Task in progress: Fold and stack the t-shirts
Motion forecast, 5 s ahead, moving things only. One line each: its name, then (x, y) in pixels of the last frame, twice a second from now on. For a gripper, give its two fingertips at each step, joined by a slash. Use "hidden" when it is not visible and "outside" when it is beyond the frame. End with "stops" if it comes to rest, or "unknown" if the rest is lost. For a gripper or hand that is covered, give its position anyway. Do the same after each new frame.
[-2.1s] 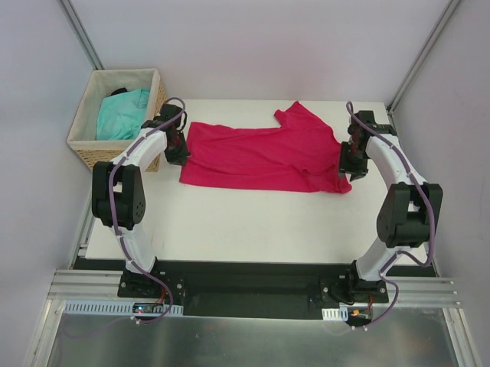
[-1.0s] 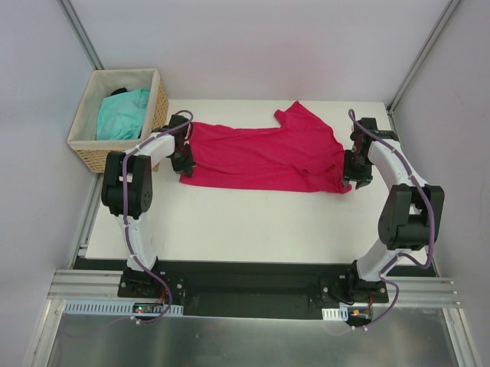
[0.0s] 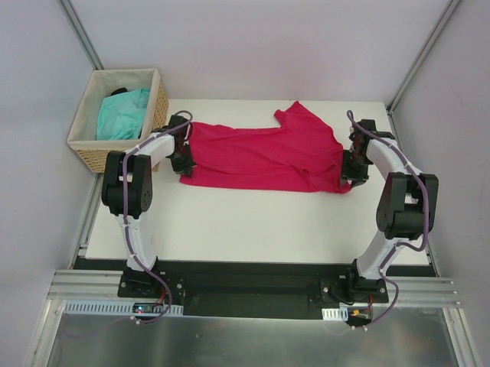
robot's right gripper: (343, 185)/(350, 186) (341, 184)/(348, 186) (340, 185)/(344, 186) (340, 188)/(342, 189) (344, 184)/(344, 184) (353, 182)/(353, 182) (351, 183)/(359, 184) (338, 183)/(346, 183) (337, 186)/(346, 186) (339, 184)/(347, 184) (345, 185)/(345, 185)

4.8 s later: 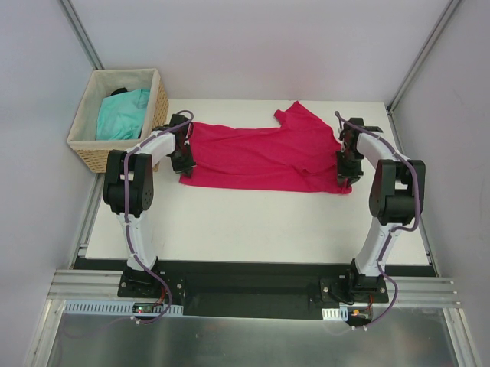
red t-shirt: (269, 155) (270, 155) (271, 155) (271, 155) (271, 155) (271, 155) (271, 155) (271, 155) (272, 155) (273, 156) (280, 158)
robot's left gripper: (189, 176)/(190, 176) (188, 174)/(189, 174) (185, 174)/(185, 174) (185, 169)/(186, 169) (187, 171)/(188, 171) (191, 175)/(192, 174) (188, 176)/(189, 176) (189, 180)/(190, 180) (189, 181)/(190, 181) (189, 182)/(190, 182) (188, 186)/(188, 185)
robot's right gripper: (341, 185)/(347, 186) (349, 183)/(349, 183) (343, 181)/(353, 181) (353, 166)/(367, 167) (352, 188)/(361, 190) (354, 184)/(360, 185) (353, 179)/(361, 180) (355, 176)/(362, 177) (352, 189)/(360, 190) (350, 189)/(352, 190) (362, 189)/(362, 189)

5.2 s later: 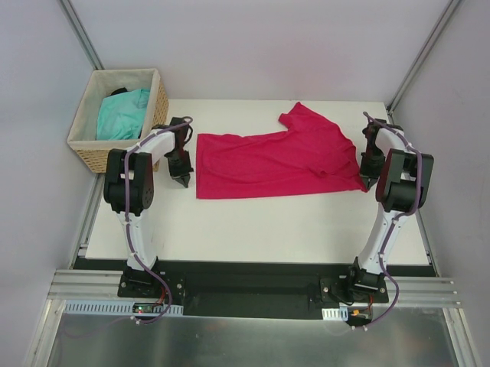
red t-shirt: (282, 159) (282, 159) (283, 159) (281, 160) (273, 164) (262, 169) (260, 170) (260, 170) (259, 175) (261, 182) (263, 186)
robot's left gripper: (186, 186)/(187, 186) (186, 179)/(187, 178) (205, 180)/(205, 180) (207, 187)/(207, 187) (196, 194)/(196, 193) (179, 200)/(185, 201) (188, 152)/(194, 151) (191, 151)/(192, 151) (191, 145)/(192, 145) (195, 149)/(196, 149) (197, 144)/(198, 144)
robot's right gripper: (368, 189)/(368, 189) (365, 183)/(382, 186) (364, 164)/(382, 169) (354, 166)/(372, 170) (354, 165)/(372, 169) (351, 169)/(368, 172) (342, 178)/(343, 178) (328, 187)/(328, 187) (320, 205)/(320, 205) (332, 222)/(332, 222) (348, 212)/(348, 212)

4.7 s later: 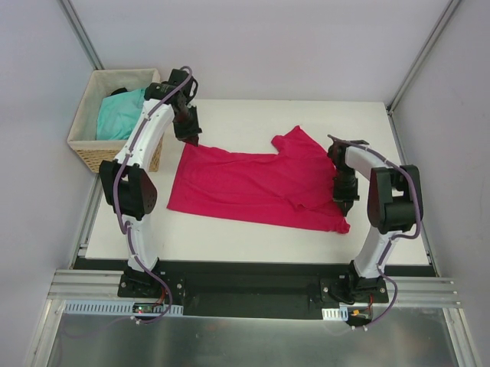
robot's right gripper: (345, 215)/(345, 215) (346, 205)/(346, 205) (325, 193)/(335, 195) (327, 196)/(335, 197) (329, 198)/(335, 199) (330, 200)/(332, 201) (330, 192)/(330, 192) (325, 178)/(325, 178) (316, 165)/(316, 165) (306, 162)/(317, 166) (307, 181)/(317, 184)

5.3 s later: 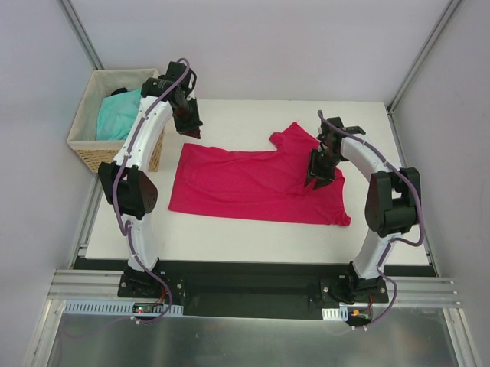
robot's right gripper: (305, 186)/(313, 188) (300, 186)/(307, 188) (300, 185)/(302, 186) (297, 176)/(297, 176) (287, 171)/(287, 171) (275, 171)/(281, 173) (300, 168)/(307, 169) (299, 175)/(306, 177) (295, 172)/(302, 173) (290, 171)/(297, 173) (286, 170)/(290, 171)

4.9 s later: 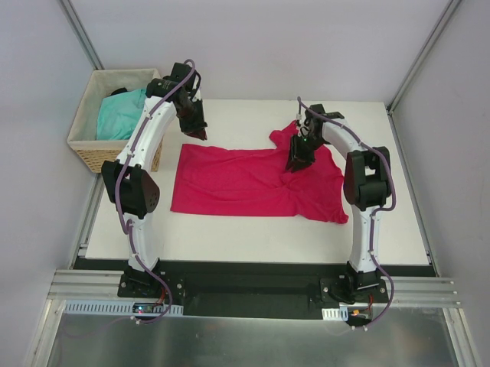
robot's left gripper: (204, 138)/(206, 138) (205, 138)/(206, 138) (205, 147)/(207, 147) (205, 184)/(206, 184) (199, 193)/(200, 193) (191, 192)/(192, 192) (188, 196)/(189, 196) (186, 202)/(186, 202) (186, 203)/(186, 202) (180, 207)/(181, 207) (177, 203)/(178, 202)
robot's right gripper: (287, 170)/(291, 171) (296, 159)/(296, 159) (315, 183)/(315, 183) (320, 186)/(320, 186) (324, 204)/(324, 204) (332, 203)/(332, 203) (330, 208)/(330, 208) (331, 207)/(331, 207) (333, 207)/(333, 207) (349, 212)/(349, 212) (349, 201)/(349, 201)

